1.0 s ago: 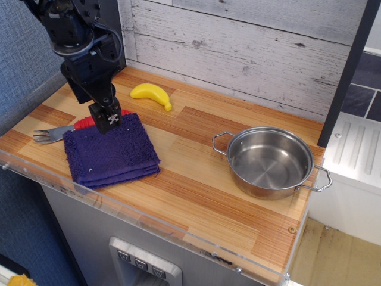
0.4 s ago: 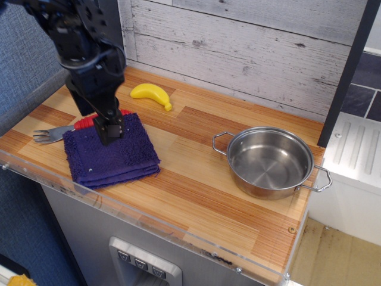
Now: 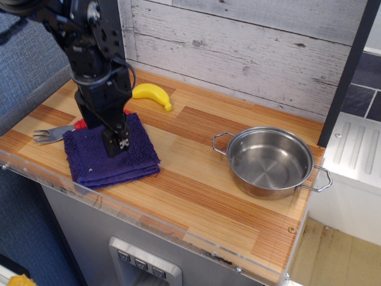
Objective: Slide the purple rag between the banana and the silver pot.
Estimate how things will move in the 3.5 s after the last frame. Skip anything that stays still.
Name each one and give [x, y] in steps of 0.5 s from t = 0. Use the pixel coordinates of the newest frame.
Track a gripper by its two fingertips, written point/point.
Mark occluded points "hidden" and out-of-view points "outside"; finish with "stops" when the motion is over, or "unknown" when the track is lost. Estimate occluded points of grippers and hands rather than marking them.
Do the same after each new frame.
purple rag: [111, 151] [112, 149] [121, 142] [156, 140] [186, 130] [200, 126] stops
black robot gripper: [93, 127]/[115, 155] [96, 140]/[117, 166] [105, 132]/[127, 156] [141, 130]/[162, 154] [171, 121]/[193, 144] [186, 114]/[209, 137] [189, 107]/[212, 129] [185, 74]/[209, 98]

